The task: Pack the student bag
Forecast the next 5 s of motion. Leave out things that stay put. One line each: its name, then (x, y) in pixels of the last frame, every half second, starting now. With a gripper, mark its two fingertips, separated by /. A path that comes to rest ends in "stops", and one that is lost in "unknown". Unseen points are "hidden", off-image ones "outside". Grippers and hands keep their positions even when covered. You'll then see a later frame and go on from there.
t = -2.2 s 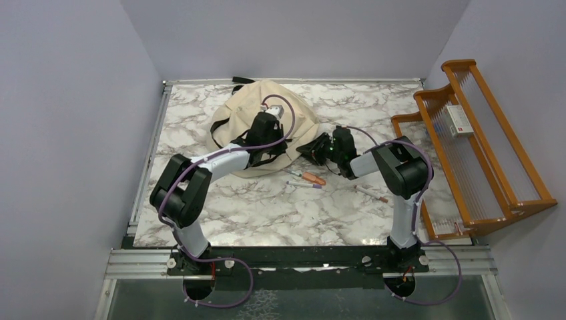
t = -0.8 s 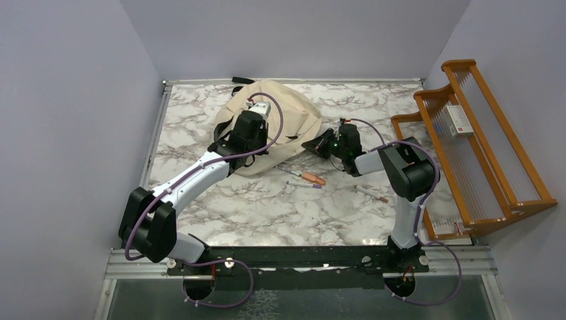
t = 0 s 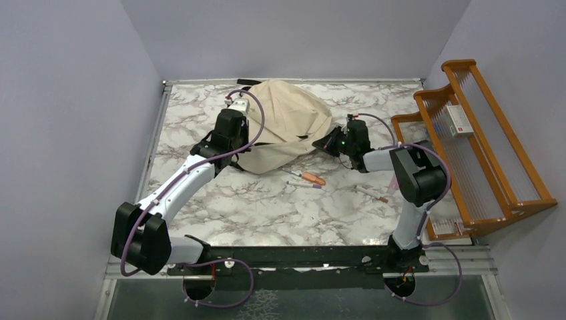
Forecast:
beige backpack: (279, 126) (281, 126) (280, 126) (280, 126) (281, 126) (282, 126) (282, 126) (283, 128) (284, 130) (285, 134) (286, 138)
robot's left gripper: (245, 139)/(245, 139) (236, 139)/(236, 139) (242, 134)/(242, 134) (241, 137)/(241, 137) (242, 139)/(242, 139) (243, 139)/(243, 139) (243, 140)/(243, 140) (237, 140)/(237, 140) (234, 136)/(234, 136) (239, 132)/(239, 132) (237, 123)/(237, 123)
robot's right gripper: (316, 143)/(316, 143) (320, 142)/(322, 143) (321, 139)/(329, 137) (271, 148)/(274, 139) (257, 154)/(257, 142) (253, 156)/(253, 146) (254, 152)/(254, 152) (260, 158)/(260, 158) (269, 163)/(269, 163) (280, 161)/(280, 161) (285, 170)/(285, 170)

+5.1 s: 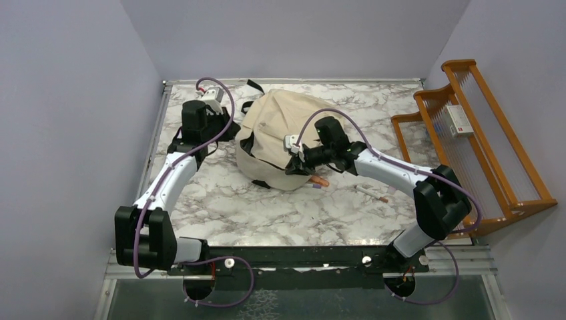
robot's left gripper: (239, 127)/(240, 127) (253, 143)/(256, 143) (252, 155)/(255, 155) (240, 178)/(243, 177) (241, 166)/(244, 165) (251, 158)/(254, 157) (252, 160)/(257, 158) (249, 166)/(255, 163) (251, 172)/(257, 169) stops
robot's right gripper: (285, 173)/(285, 169) (279, 171)/(280, 163) (265, 169)/(266, 167) (271, 187)/(272, 185) (274, 191)/(275, 189) stops

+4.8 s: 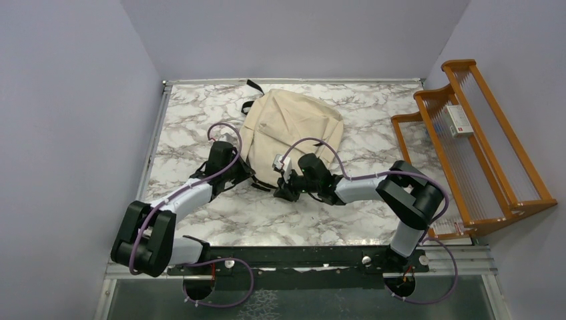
robot's left gripper: (255, 172)/(255, 172) (257, 170)/(257, 170) (261, 169)/(261, 169) (255, 168)/(261, 166) (250, 167)/(255, 165) (253, 169)/(259, 167) (255, 169)/(261, 167) (260, 171)/(266, 168) stops
robot's right gripper: (274, 193)/(275, 191) (269, 183)/(271, 176) (264, 169)/(268, 164) (260, 158)/(268, 152) (259, 162)/(270, 155) (266, 162)/(267, 161) (272, 163)/(272, 163) stops

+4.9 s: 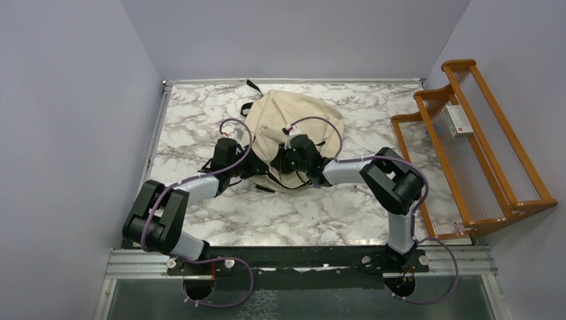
robot's left gripper: (263, 168)/(268, 166) (264, 167)/(265, 166) (263, 164)/(263, 164) (260, 156)/(260, 156) (261, 154)/(261, 154) (261, 154)/(261, 154) (261, 153)/(261, 153) (257, 152)/(257, 152) (245, 138)/(245, 138) (246, 129)/(246, 129) (245, 127)/(245, 127)
robot's right gripper: (271, 163)/(271, 163) (271, 164)/(271, 164) (271, 164)/(271, 164) (272, 164)/(272, 164) (273, 165)/(277, 159) (267, 173)/(270, 162) (261, 170)/(263, 165) (264, 169)/(264, 168) (268, 176)/(268, 175) (272, 174)/(272, 173) (272, 180)/(274, 172)

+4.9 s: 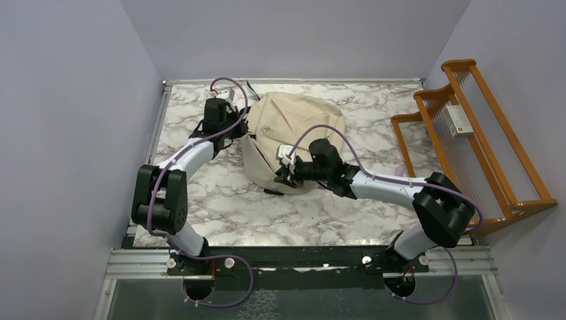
robot's left gripper: (247, 127)/(247, 127) (246, 147)/(246, 147) (247, 147)/(247, 147) (251, 141)/(251, 141) (253, 137)/(253, 137) (253, 129)/(253, 129) (242, 118)/(249, 116) (215, 112)/(227, 108) (225, 127)/(241, 123) (278, 119)/(293, 125) (306, 137)/(318, 147)
robot's right gripper: (274, 180)/(275, 174) (267, 169)/(272, 159) (248, 168)/(255, 155) (252, 165)/(254, 161) (252, 167)/(252, 166) (253, 171)/(253, 170) (250, 163)/(250, 163) (231, 148)/(235, 141) (282, 133)/(290, 129) (330, 143)/(340, 146) (327, 152)/(335, 157)

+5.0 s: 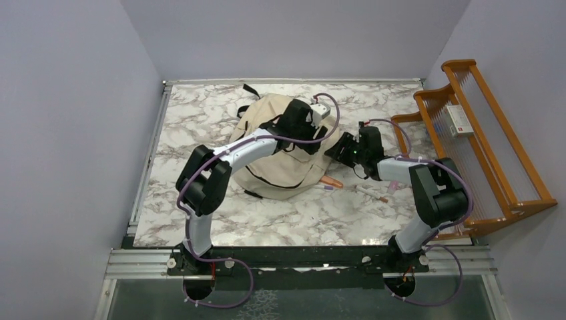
robot's left gripper: (306, 137)/(318, 147) (307, 142)/(318, 152) (307, 145)/(315, 156) (309, 147)/(311, 149) (311, 144)/(311, 144) (295, 133)/(295, 133) (271, 123)/(271, 123) (246, 112)/(246, 112) (243, 117)/(243, 117) (226, 120)/(241, 117) (233, 171)/(253, 157)

